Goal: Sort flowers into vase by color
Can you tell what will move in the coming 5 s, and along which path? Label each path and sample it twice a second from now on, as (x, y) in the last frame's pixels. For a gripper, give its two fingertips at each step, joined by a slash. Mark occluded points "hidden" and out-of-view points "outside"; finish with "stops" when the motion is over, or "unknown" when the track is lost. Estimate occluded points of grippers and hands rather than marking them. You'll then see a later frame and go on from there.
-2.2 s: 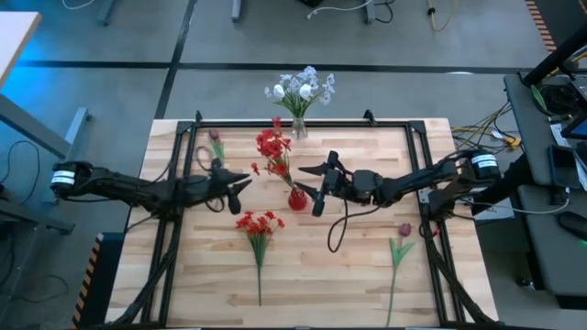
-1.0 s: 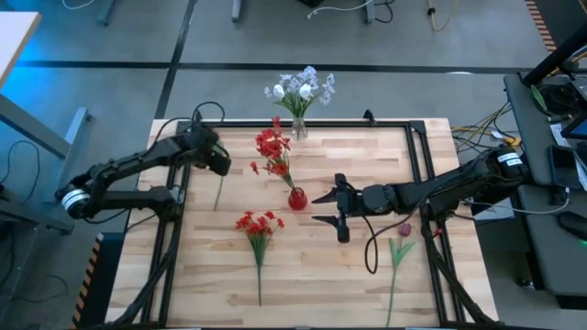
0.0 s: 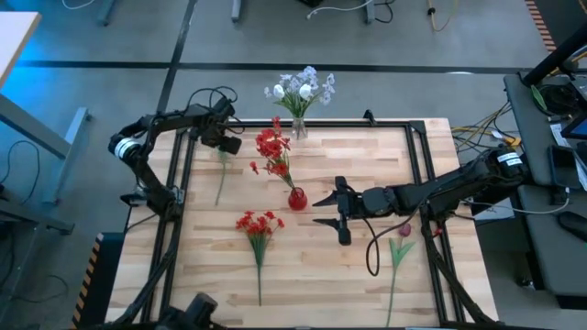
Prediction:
dark red tulip: (220, 161) (223, 147) (226, 159) (230, 172) (233, 185) (243, 200) (253, 214) (256, 217) (259, 218) (283, 193) (298, 170)
robot's left gripper: (216, 147)/(222, 150) (223, 145)/(224, 146) (224, 121)/(224, 121) (220, 140)/(220, 140) (237, 189)/(237, 189) (253, 207)/(253, 207) (262, 214)/(262, 214) (266, 217)/(266, 217) (265, 213)/(266, 218) (258, 205)/(259, 216) (255, 204)/(256, 213)
robot's right gripper: (313, 219)/(313, 206) (314, 223)/(313, 210) (315, 219)/(315, 206) (314, 215)/(315, 202) (305, 218)/(305, 205) (285, 227)/(285, 214) (269, 221)/(271, 207) (266, 221)/(267, 213) (268, 216)/(268, 216) (288, 198)/(288, 198) (301, 177)/(302, 176)

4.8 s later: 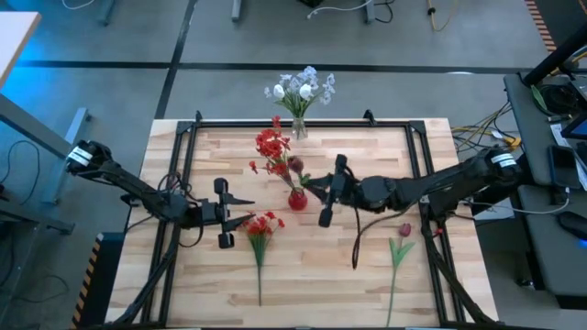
dark red tulip: (299, 173) (296, 164) (291, 165) stops
red flower bunch with green stem: (260, 246) (260, 246) (260, 246) (260, 246) (260, 246) (260, 246) (260, 246) (270, 239) (276, 231) (283, 223) (293, 207)
robot's left gripper: (254, 204)/(256, 214) (255, 204)/(256, 213) (255, 204)/(256, 213) (261, 213)/(261, 221) (257, 247)/(257, 249) (254, 259)/(261, 267) (255, 255)/(262, 262) (256, 252)/(257, 253) (247, 250)/(247, 250) (269, 241)/(269, 241) (283, 220)/(283, 221)
robot's right gripper: (301, 182)/(301, 182) (299, 176)/(299, 175) (296, 175)/(298, 170) (300, 176)/(305, 165) (306, 183)/(310, 171) (307, 187)/(311, 175) (307, 192)/(311, 180) (307, 192)/(311, 180) (315, 202)/(317, 189) (325, 213)/(327, 205) (309, 229)/(310, 216)

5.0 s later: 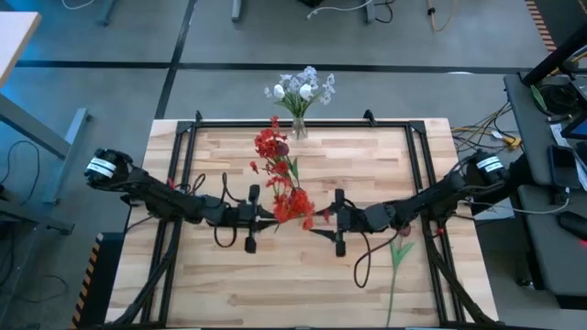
red flower bunch with green stem: (293, 207) (304, 216) (305, 215) (311, 201) (306, 181) (304, 177) stops
robot's left gripper: (283, 220)/(283, 221) (296, 223)/(296, 223) (297, 222)/(297, 223) (292, 212)/(291, 222) (278, 207)/(278, 217) stops
robot's right gripper: (309, 229)/(310, 216) (295, 233)/(295, 218) (293, 223)/(293, 219) (302, 204)/(302, 204) (299, 181)/(299, 180) (299, 182)/(299, 181) (299, 185)/(301, 177) (301, 181)/(305, 171) (302, 179)/(309, 165) (303, 179)/(313, 161) (311, 185)/(319, 165)

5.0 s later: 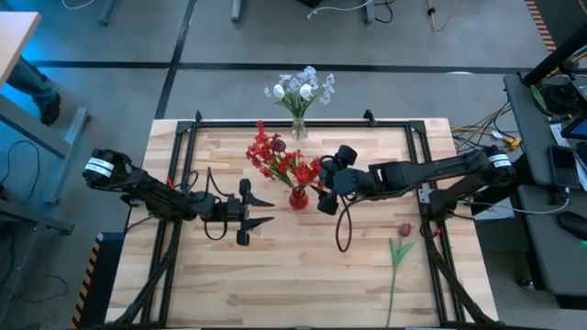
dark red tulip: (398, 266) (398, 266) (398, 266) (398, 266) (398, 266) (397, 266) (396, 266) (378, 252) (328, 228) (306, 205) (302, 178)
robot's left gripper: (274, 206)/(274, 217) (274, 207)/(274, 217) (274, 206)/(274, 217) (274, 207)/(274, 217) (274, 207)/(274, 218) (275, 207)/(274, 218) (274, 207)/(274, 218) (267, 207)/(267, 214) (251, 201)/(251, 203) (250, 197)/(250, 197) (250, 197)/(250, 197)
robot's right gripper: (311, 185)/(319, 165) (332, 200)/(340, 179) (379, 214)/(390, 203) (394, 234)/(395, 233) (400, 257)/(409, 256) (395, 258)/(404, 258) (394, 256)/(396, 256) (375, 248)/(375, 247) (329, 234)/(329, 233) (306, 213)/(306, 212) (300, 183)/(300, 183)

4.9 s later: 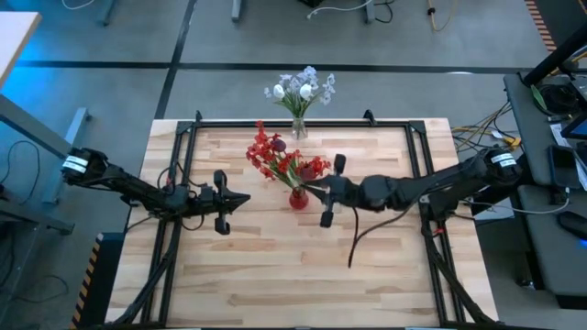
dark red tulip: (286, 160) (286, 160) (280, 160) (262, 164) (272, 177) (282, 189) (292, 192) (302, 192) (308, 191) stops
red flower bunch with green stem: (305, 173) (303, 173) (294, 171) (274, 170) (275, 186) (275, 203) (283, 206) (293, 205) (300, 204) (305, 202) (305, 202)
dark red tulip: (303, 179) (300, 177) (294, 179) (290, 178) (292, 181) (293, 185) (294, 186) (297, 185) (304, 189) (311, 192) (311, 192)
red glass vase: (297, 198) (297, 198) (296, 197) (296, 195) (313, 193) (330, 191) (343, 187) (354, 187) (363, 188) (369, 191) (371, 191)
red blossom sprig: (267, 158) (267, 158) (260, 161) (246, 168) (257, 184) (268, 200) (278, 204) (288, 203) (295, 202) stops
robot's right gripper: (301, 185)/(301, 185) (299, 178)/(299, 178) (289, 185)/(289, 185) (290, 183)/(290, 182) (294, 183)/(294, 183) (297, 187)/(297, 187) (301, 188)/(301, 188) (306, 189)/(306, 189) (317, 191)/(317, 190) (325, 201)/(327, 191) (361, 206)/(363, 190)

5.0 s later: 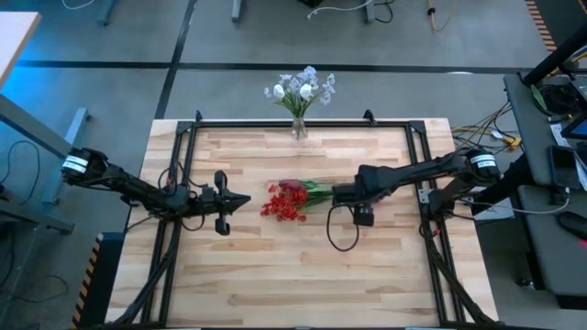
dark red tulip: (313, 190) (313, 190) (311, 189) (295, 189) (284, 190) (281, 190) (267, 189) (262, 179) (257, 169) (262, 173) (262, 167)
red flower bunch with green stem: (305, 202) (305, 202) (303, 202) (285, 203) (274, 205) (270, 204) (254, 201) (246, 192) (238, 182) (238, 183) (241, 177)
dark red tulip: (311, 192) (311, 192) (309, 193) (294, 196) (283, 197) (279, 197) (266, 193) (262, 185) (258, 177) stops
red glass vase: (371, 191) (371, 191) (369, 191) (349, 192) (337, 193) (333, 193) (320, 192) (311, 189) (302, 186) (293, 191) (293, 192)
red blossom sprig: (299, 202) (299, 202) (297, 202) (280, 202) (269, 204) (264, 204) (249, 200) (242, 187) (235, 174) (238, 171) (238, 166)
robot's left gripper: (251, 198)/(251, 198) (251, 199)/(251, 199) (251, 199)/(251, 199) (251, 199)/(251, 199) (251, 199)/(251, 199) (268, 214)/(268, 214) (273, 222)/(273, 222) (266, 226)/(266, 226) (263, 230)/(263, 230) (266, 232)/(266, 232) (267, 228)/(267, 228)
robot's right gripper: (361, 206)/(363, 190) (362, 199)/(363, 184) (357, 201)/(357, 192) (333, 196)/(334, 188) (322, 198)/(323, 190) (317, 199)/(318, 190) (305, 197)/(305, 189) (294, 193)/(295, 184) (290, 188)/(290, 179) (284, 191)/(285, 183) (283, 191)/(284, 182)

